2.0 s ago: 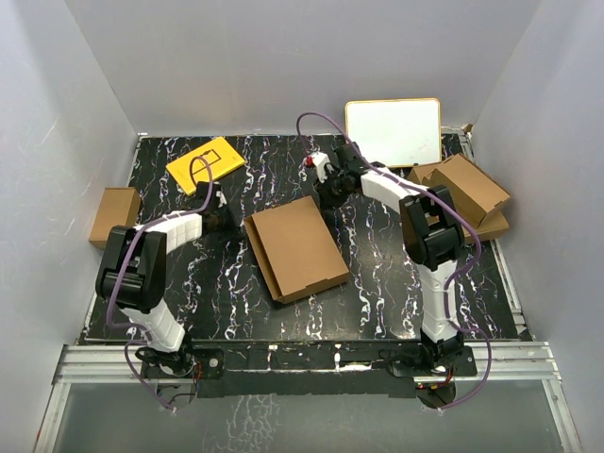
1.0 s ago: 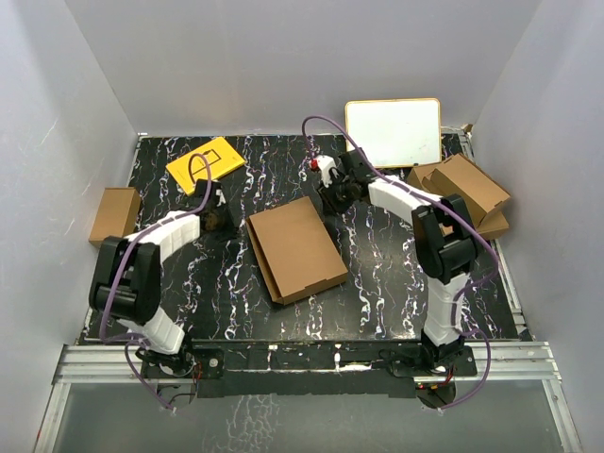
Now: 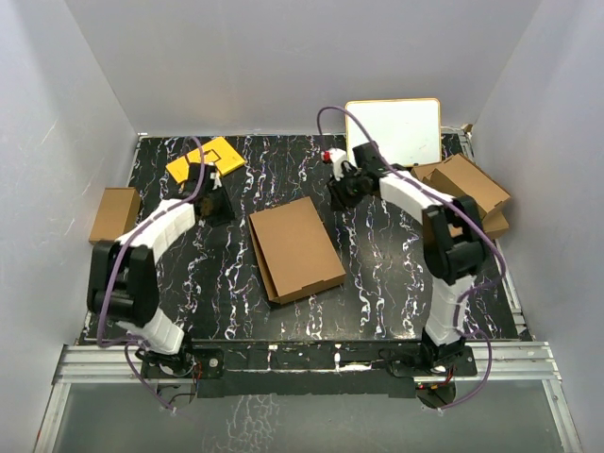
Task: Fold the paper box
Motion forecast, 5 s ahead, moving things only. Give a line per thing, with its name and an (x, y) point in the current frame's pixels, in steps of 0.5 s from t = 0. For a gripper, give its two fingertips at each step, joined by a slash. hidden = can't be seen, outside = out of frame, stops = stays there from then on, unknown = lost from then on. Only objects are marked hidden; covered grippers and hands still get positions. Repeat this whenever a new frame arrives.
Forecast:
robot's left gripper: (231, 221)/(238, 219) (246, 286)/(248, 285) (259, 314)/(261, 313) (273, 304)/(275, 304) (262, 304)/(263, 303) (269, 293)/(270, 293) (262, 286)/(263, 286) (263, 249)/(264, 248) (258, 243)/(259, 243) (263, 216)/(264, 216) (252, 228)/(254, 228)
robot's right gripper: (331, 209)/(336, 205) (349, 258)/(351, 252) (347, 273)/(346, 266) (342, 277)/(341, 274) (341, 273)/(340, 269) (338, 279)/(338, 278) (344, 274)/(344, 269) (333, 245)/(332, 242) (338, 237)/(338, 232) (326, 226)/(326, 221) (338, 235)/(337, 228)

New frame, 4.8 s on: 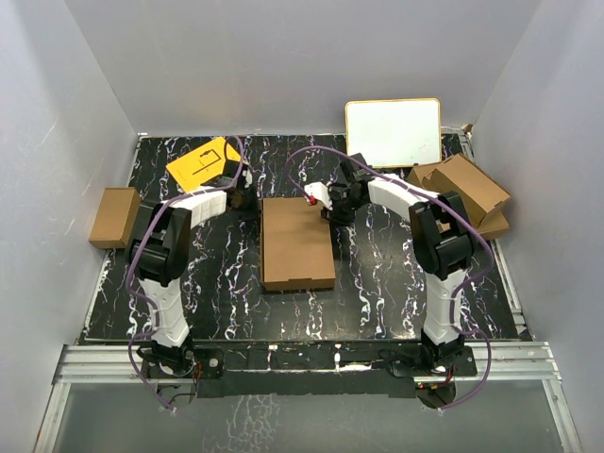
brown cardboard box: (297, 243) (299, 245) (305, 248) (308, 249) (308, 249) (310, 249) (313, 247) (315, 246) (316, 246) (298, 231) (263, 200)
robot's left gripper: (262, 220)/(263, 219) (252, 250)/(253, 250) (266, 264)/(269, 264) (248, 257)/(269, 254) (257, 255)/(282, 249) (257, 262)/(277, 250) (269, 266)/(285, 252) (278, 262)/(291, 246) (287, 256)/(296, 246) (266, 232)/(279, 226) (241, 193)/(262, 199)
robot's right gripper: (330, 227)/(329, 220) (338, 250)/(337, 243) (339, 259)/(339, 252) (342, 238)/(351, 219) (335, 235)/(347, 232) (339, 237)/(345, 238) (344, 237)/(347, 239) (346, 237)/(349, 240) (347, 237)/(351, 240) (349, 232)/(357, 233) (356, 224)/(364, 223)

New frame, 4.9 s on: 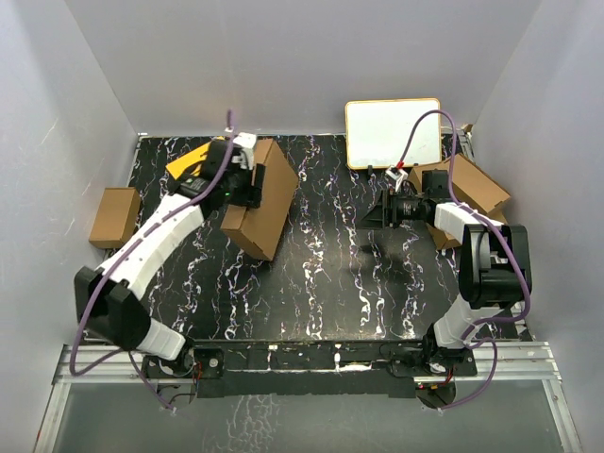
brown cardboard box: (261, 199) (272, 207) (290, 211) (311, 228) (326, 240) (324, 241) (321, 244) (320, 245) (318, 244) (313, 242) (309, 240)
robot's left gripper: (239, 193)/(261, 198) (257, 192)/(284, 208) (280, 203)/(309, 221) (284, 215)/(310, 226) (263, 238)/(271, 237) (279, 249)/(284, 247) (281, 253)/(287, 251) (272, 271)/(277, 270) (279, 278)/(281, 277) (279, 286)/(282, 286) (274, 283)/(276, 282)
robot's right gripper: (356, 224)/(364, 223) (354, 229)/(361, 229) (351, 231)/(359, 230) (351, 238)/(359, 236) (366, 254)/(366, 252) (356, 286)/(356, 285) (349, 293)/(349, 292) (357, 287)/(357, 286) (349, 296)/(349, 295) (355, 282)/(355, 281) (366, 275)/(366, 274)

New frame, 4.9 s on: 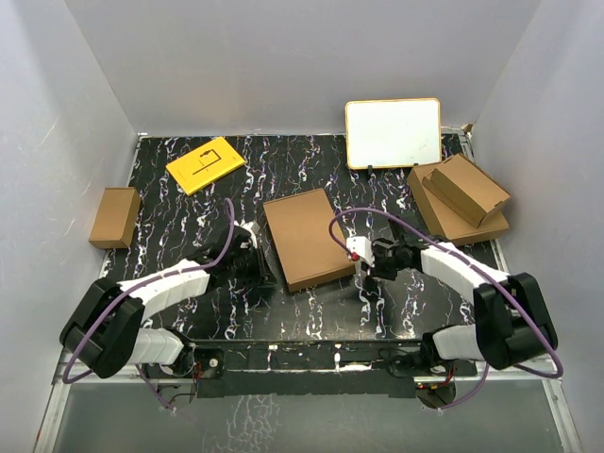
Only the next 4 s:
brown cardboard box: (309, 240) (308, 240) (307, 239) (303, 237) (299, 234) stops
robot's left gripper: (274, 282)/(277, 281) (284, 290)/(286, 289) (258, 278)/(266, 276) (255, 234)/(263, 231) (258, 220)/(267, 217) (213, 186)/(238, 178) (196, 136)/(222, 130) stops
robot's right gripper: (367, 275)/(367, 274) (349, 277)/(349, 276) (367, 258)/(367, 257) (338, 213)/(338, 211) (331, 222)/(331, 220) (362, 184)/(363, 179) (388, 124)/(421, 100) (410, 100)/(449, 89) (414, 101)/(452, 93)

